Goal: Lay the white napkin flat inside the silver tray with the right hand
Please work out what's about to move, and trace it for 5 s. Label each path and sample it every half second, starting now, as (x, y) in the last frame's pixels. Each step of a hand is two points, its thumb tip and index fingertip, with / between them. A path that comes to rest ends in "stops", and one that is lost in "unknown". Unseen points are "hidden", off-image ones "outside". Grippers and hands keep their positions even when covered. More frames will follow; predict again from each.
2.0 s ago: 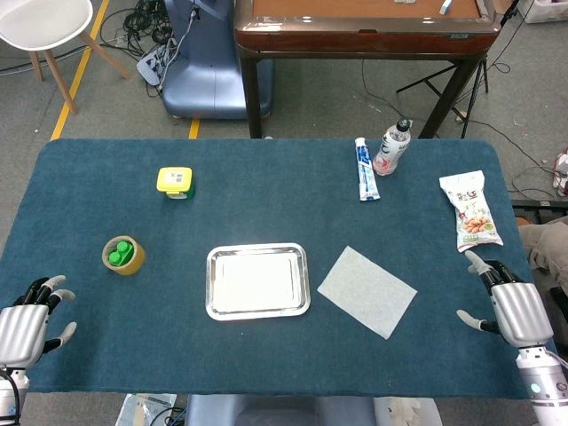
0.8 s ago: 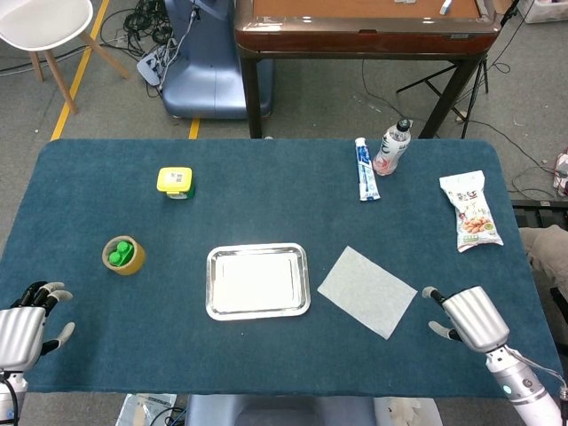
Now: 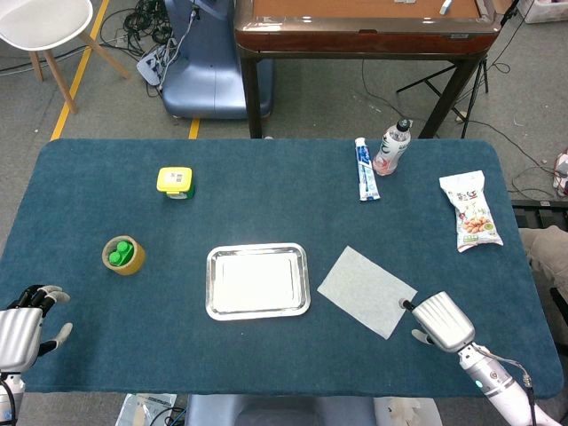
white napkin: (367, 292) (367, 292) (367, 292) (367, 291) (366, 290) (364, 289) (363, 286) (365, 286) (366, 286) (360, 280) (345, 280)
right robot hand: (413, 331)/(401, 304) (407, 332)/(394, 305) (398, 333)/(386, 307) (392, 331)/(379, 307) (389, 329)/(376, 306) (383, 326)/(373, 305) (380, 320)/(372, 304) (380, 313)/(375, 303) (387, 301)/(385, 293) (384, 291)/(381, 282) (367, 283)/(364, 273)

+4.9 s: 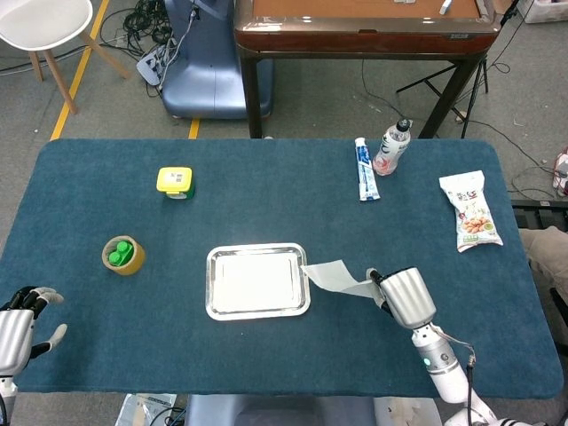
white napkin: (349, 280) (331, 280) (311, 278) (296, 275) (280, 281) (279, 293) (293, 307) (298, 315) (305, 316) (311, 296) (296, 299)
right robot hand: (372, 285)/(369, 275) (347, 276)/(343, 266) (325, 269)/(320, 257) (316, 258)/(311, 245) (297, 270)/(290, 258) (287, 286)/(280, 277) (298, 301)/(292, 294) (312, 316)/(306, 311) (321, 318)/(315, 312) (324, 299)/(318, 292) (307, 300)/(301, 294)

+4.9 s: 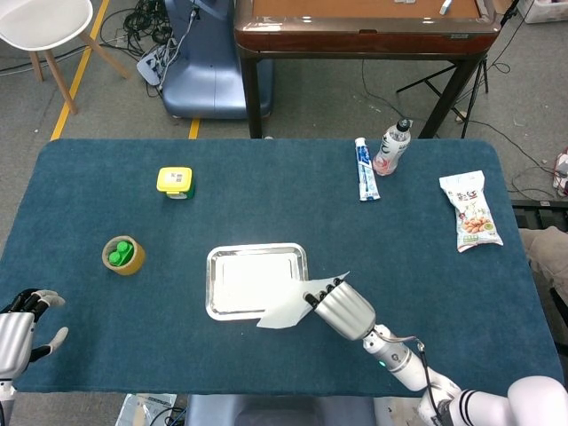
white napkin: (299, 299) (286, 298) (285, 299) (290, 295) (289, 291) (285, 290) (279, 289) (274, 288) stops
right robot hand: (311, 302)/(304, 296) (292, 295)/(286, 287) (298, 302)/(291, 296) (306, 301)/(300, 296) (307, 300)/(300, 294) (304, 301)/(297, 294) (303, 300)/(292, 287) (300, 298)/(278, 278) (301, 296)/(274, 275) (308, 296)/(279, 274) (311, 291)/(283, 270)

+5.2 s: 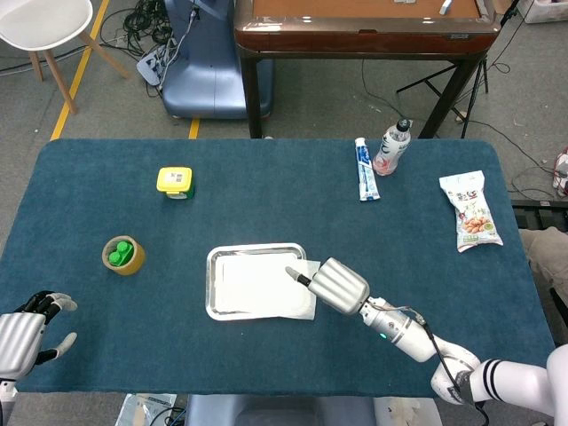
white napkin: (273, 288) (273, 288) (273, 288) (273, 288) (273, 287) (271, 286) (269, 286) (265, 285) stops
right robot hand: (312, 288)/(286, 268) (304, 284)/(280, 265) (302, 286)/(286, 272) (301, 291)/(286, 280) (297, 295)/(283, 285) (292, 296)/(278, 285) (287, 294)/(273, 283) (282, 293)/(268, 283) (274, 292)/(260, 281) (268, 290)/(253, 280) (283, 290)/(269, 280)

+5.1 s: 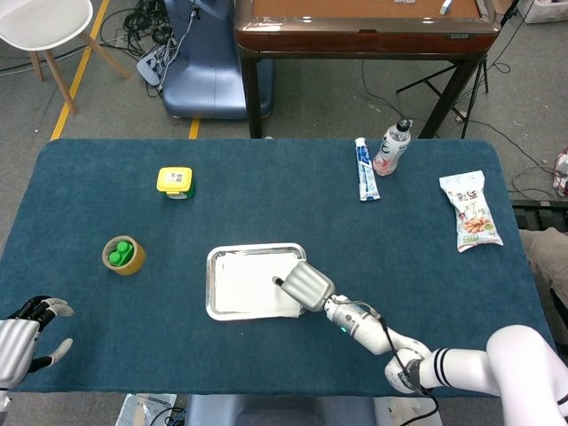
right robot hand: (288, 290)/(273, 280) (298, 293)/(284, 282) (299, 293)/(286, 282) (300, 288)/(288, 277) (299, 285)/(286, 274) (304, 277)/(290, 265) (310, 274)/(297, 262) (309, 273)/(296, 261) (306, 274)/(294, 261) (304, 273)/(292, 260) (301, 272)/(288, 259)

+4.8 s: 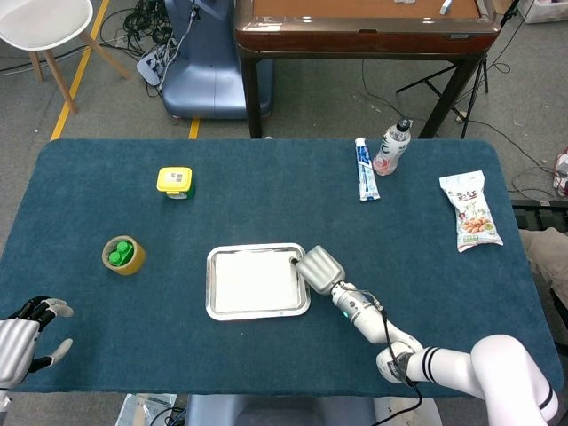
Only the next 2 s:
left robot hand: (71, 340)/(73, 314) (71, 340)/(72, 314) (75, 341)/(77, 315) (79, 339)/(81, 313) (81, 334)/(83, 307)
right robot hand: (303, 272)/(290, 259) (298, 272)/(286, 259) (311, 264)/(297, 248) (358, 274)/(343, 241) (409, 296)/(402, 263)

